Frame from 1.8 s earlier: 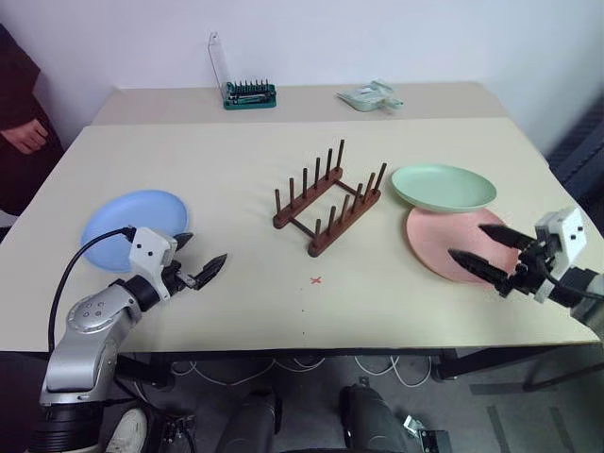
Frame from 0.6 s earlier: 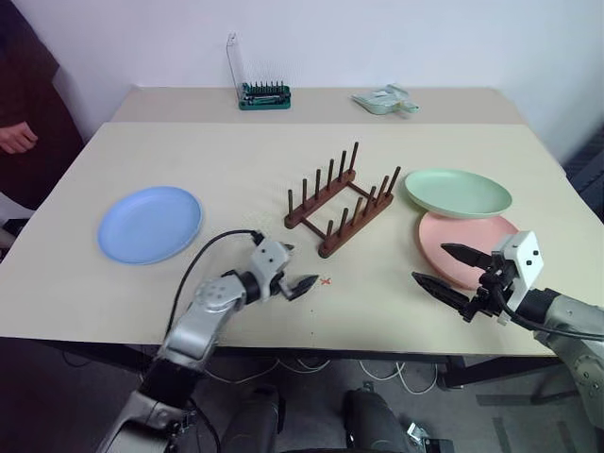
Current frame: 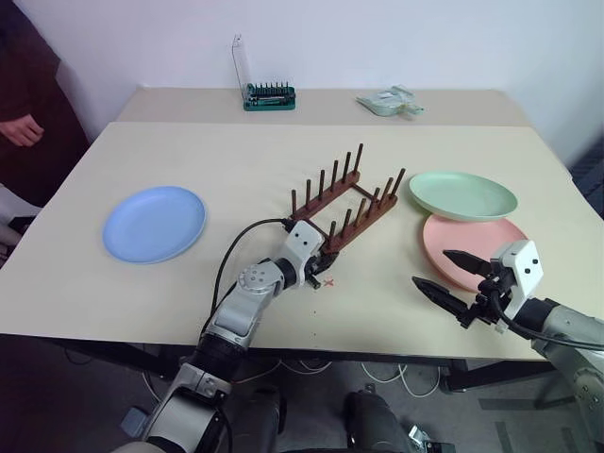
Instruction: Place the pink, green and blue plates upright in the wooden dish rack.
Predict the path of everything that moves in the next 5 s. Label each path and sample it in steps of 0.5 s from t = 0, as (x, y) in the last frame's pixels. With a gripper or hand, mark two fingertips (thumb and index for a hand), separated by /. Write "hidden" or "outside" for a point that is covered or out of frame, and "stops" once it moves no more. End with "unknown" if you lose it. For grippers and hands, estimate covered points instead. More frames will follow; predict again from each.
wooden dish rack: (344, 207) (326, 210) (332, 222) (346, 225) (343, 225) (346, 220) (345, 207) (343, 198) (342, 197) (343, 196) (347, 196)
pink plate: (479, 251) (464, 245) (471, 247) (471, 247) (466, 246) (470, 247) (470, 247) (469, 246) (468, 244) (469, 244) (480, 253)
green plate: (463, 196) (445, 191) (453, 193) (452, 193) (447, 191) (450, 193) (450, 192) (448, 191) (446, 189) (448, 189) (451, 192)
blue plate: (155, 225) (140, 232) (145, 228) (143, 229) (140, 231) (144, 229) (143, 230) (141, 231) (137, 233) (137, 232) (141, 229)
left gripper: (321, 238)/(339, 253) (300, 244)/(317, 259) (289, 251)/(298, 267) (297, 230)/(308, 267) (277, 276)/(280, 285) (299, 255)/(302, 259) (299, 241)/(302, 244) (297, 233)/(300, 236) (306, 250)/(310, 254) (327, 277)/(330, 282) (330, 277)/(332, 281)
right gripper: (412, 277)/(443, 251) (416, 282)/(448, 258) (405, 286)/(435, 260) (402, 286)/(432, 260) (388, 280)/(393, 275) (383, 259)/(388, 255) (381, 244)/(386, 240) (378, 235)/(383, 232) (399, 254)/(410, 242) (436, 285)/(455, 262) (451, 289)/(459, 280)
human hand: (43, 130)/(42, 139) (20, 142)/(17, 149) (26, 137)/(24, 144) (22, 140)/(19, 146) (15, 142)/(12, 149) (20, 141)/(18, 147) outside outside outside outside outside

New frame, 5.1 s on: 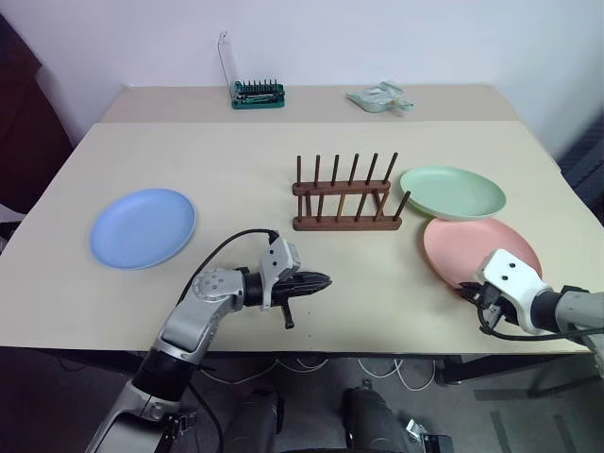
wooden dish rack: (348, 196) (348, 196) (347, 196) (348, 195) (341, 195) (340, 195) (340, 195) (334, 195) (335, 195) stops
pink plate: (482, 255) (469, 253) (482, 109) (428, 77) (403, 104) (401, 126) (394, 155) (384, 161) (385, 160) (389, 161) (391, 162)
green plate: (452, 193) (441, 197) (438, 197) (439, 197) (432, 195) (430, 194) (431, 194) (425, 193) (425, 193) (405, 169) (368, 126)
blue plate: (142, 228) (143, 228) (141, 228) (141, 228) (135, 231) (133, 232) (134, 232) (129, 235) (130, 235) (132, 233) (134, 232)
left gripper: (330, 277)/(332, 281) (329, 277)/(331, 282) (328, 275)/(330, 280) (321, 265)/(324, 270) (318, 259)/(320, 265) (317, 259)/(319, 264) (319, 259)/(320, 264) (324, 256)/(326, 262) (331, 259)/(333, 264) stops
right gripper: (455, 290)/(460, 283) (456, 295)/(467, 286) (482, 137)/(489, 132) (437, 81)/(441, 76) (415, 92)/(418, 88) (414, 105)/(418, 101) (423, 101)/(434, 99) (451, 191)/(469, 172) (428, 233)/(442, 209) (399, 206)/(409, 191) (362, 160)/(371, 151)
human hand: outside outside (53, 114)/(55, 126) (47, 117)/(47, 127) (39, 137)/(38, 146) (20, 157)/(16, 166) (67, 136)/(60, 149) (60, 149)/(54, 165) (62, 152)/(52, 168) (61, 143)/(52, 157) (50, 133)/(43, 148)

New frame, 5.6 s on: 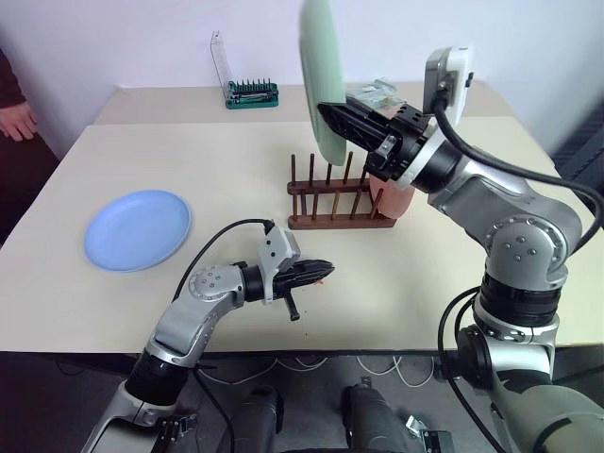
green plate: (323, 76) (344, 106) (345, 123) (346, 145) (344, 161) stops
blue plate: (137, 230) (134, 232) (132, 233) (131, 233) (131, 233) (132, 232) (132, 230) (145, 174) (159, 106) (196, 94) (238, 107)
left gripper: (332, 263)/(335, 268) (331, 263)/(333, 268) (331, 264)/(333, 269) (330, 264)/(332, 269) (308, 258)/(309, 264) (197, 228)/(194, 239) (87, 197)/(79, 213) (94, 164)/(88, 171) (93, 102)/(85, 108) (126, 93)/(119, 99) (169, 103)/(160, 108)
right gripper: (317, 105)/(326, 103) (336, 114)/(344, 111) (338, 122)/(345, 120) (340, 132)/(349, 130) (335, 140)/(351, 134) (327, 153)/(343, 132) (318, 167)/(336, 130) (309, 172)/(323, 134) (299, 175)/(309, 134) (274, 185)/(275, 145) (258, 192)/(255, 174)
human hand: (37, 122)/(33, 136) (22, 125)/(19, 137) (11, 130)/(8, 141) (9, 131)/(5, 141) (13, 128)/(10, 138) (13, 124)/(11, 134) (13, 120)/(11, 130) outside outside (13, 116)/(10, 126) (11, 118)/(8, 128)

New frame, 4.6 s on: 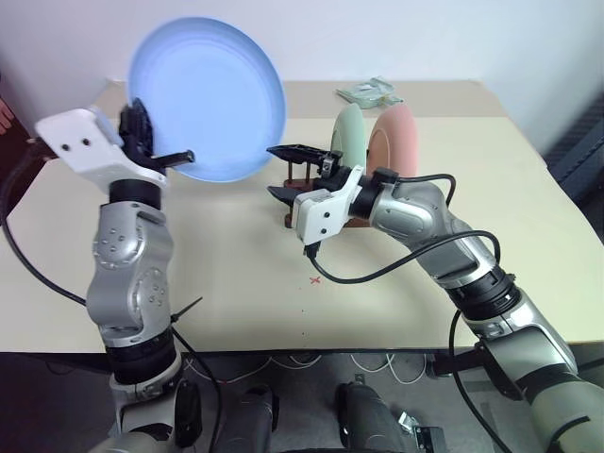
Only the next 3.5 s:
blue plate: (207, 99) (245, 109) (246, 109) (269, 67) (275, 110) (291, 139) (295, 154) (298, 161)
left gripper: (138, 98)/(130, 104) (176, 105)/(168, 109) (62, 81)/(17, 115) (143, 188)/(174, 204) (212, 225)/(251, 244) (223, 234)/(260, 255) (223, 243)/(259, 263) (228, 242)/(264, 262)
right gripper: (267, 188)/(266, 149) (256, 193)/(252, 180) (256, 192)/(251, 183) (251, 99)/(267, 93) (261, 108)/(276, 106) (281, 116)/(291, 116) (272, 112)/(297, 112) (318, 122)/(355, 95)

